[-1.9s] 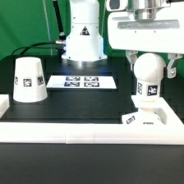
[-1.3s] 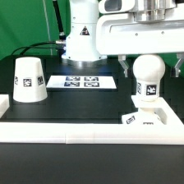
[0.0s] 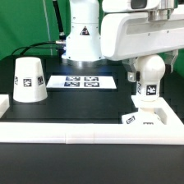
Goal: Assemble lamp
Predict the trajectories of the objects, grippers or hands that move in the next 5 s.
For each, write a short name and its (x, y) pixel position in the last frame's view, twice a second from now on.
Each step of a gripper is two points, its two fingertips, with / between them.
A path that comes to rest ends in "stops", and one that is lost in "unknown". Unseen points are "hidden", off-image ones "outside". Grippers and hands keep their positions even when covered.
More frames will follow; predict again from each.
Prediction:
gripper: (137, 80)/(163, 74) (140, 80)/(156, 73) (142, 80)/(154, 74) (137, 79)/(157, 74) (133, 77)/(162, 76) (133, 76)/(163, 78) (137, 75)/(162, 79) (141, 74)/(160, 80) (138, 75)/(166, 80) (135, 76)/(171, 77) (134, 79)/(170, 76)

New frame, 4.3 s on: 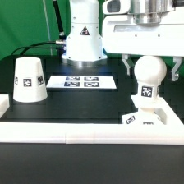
gripper: (136, 76)/(170, 79) (134, 78)/(171, 77) (136, 80)/(167, 75) (141, 80)/(162, 74) (145, 80)/(156, 74) (145, 80)/(155, 75) (137, 78)/(160, 75) (133, 77)/(163, 77) (134, 75)/(164, 79) (136, 75)/(162, 79) (138, 75)/(162, 80)

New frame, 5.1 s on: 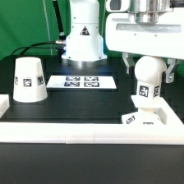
white lamp bulb: (150, 78) (150, 78) (150, 78) (150, 78) (150, 78) (150, 78) (150, 77) (149, 77) (149, 77) (147, 76) (147, 76)
gripper: (136, 75)/(163, 80) (131, 77)/(168, 79) (133, 78)/(169, 77) (135, 79)/(165, 76) (139, 80)/(161, 75) (144, 81)/(154, 74) (144, 80)/(153, 75) (139, 79)/(157, 75) (134, 77)/(162, 77) (132, 76)/(163, 78) (131, 75)/(165, 79)

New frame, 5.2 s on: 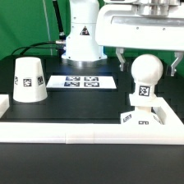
gripper: (129, 71)/(166, 74) (117, 56)/(155, 57) (112, 49)/(150, 50) (101, 51)/(137, 52) (64, 53)/(97, 55) (49, 52)/(79, 54) (49, 53)/(80, 55) (42, 52)/(70, 54) (28, 52)/(54, 55) (24, 58)/(50, 62) (26, 64)/(52, 68)

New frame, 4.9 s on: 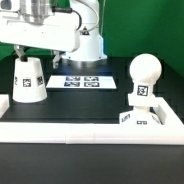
white lamp shade: (29, 81) (29, 81) (29, 81) (32, 81) (33, 77) (43, 68) (62, 51) (83, 43) (90, 41) (97, 40) (117, 32)
gripper: (25, 63)/(51, 67) (26, 64)/(52, 68) (32, 68)/(58, 72) (40, 70)/(50, 71) (44, 70)/(46, 71) (54, 59)/(56, 59) (73, 41)/(75, 41) (100, 29)/(102, 30) (102, 31)/(104, 31) (117, 26)/(119, 26) (140, 7)/(142, 7)

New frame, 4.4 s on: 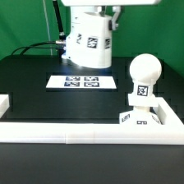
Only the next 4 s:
white lamp base: (141, 114) (141, 114) (141, 114) (141, 114) (141, 114) (141, 114) (142, 114) (136, 113) (133, 113)
white lamp shade: (93, 41) (113, 33) (133, 25) (141, 33) (145, 46) (147, 58) (147, 72) (140, 73) (137, 74)
gripper: (111, 29)/(113, 29) (135, 11)/(137, 11) (155, 6)/(157, 6) (166, 26)/(168, 26) (165, 29)/(167, 29) (166, 43)/(168, 43) (169, 59)/(171, 59) (164, 58)/(177, 58) (150, 50)/outside

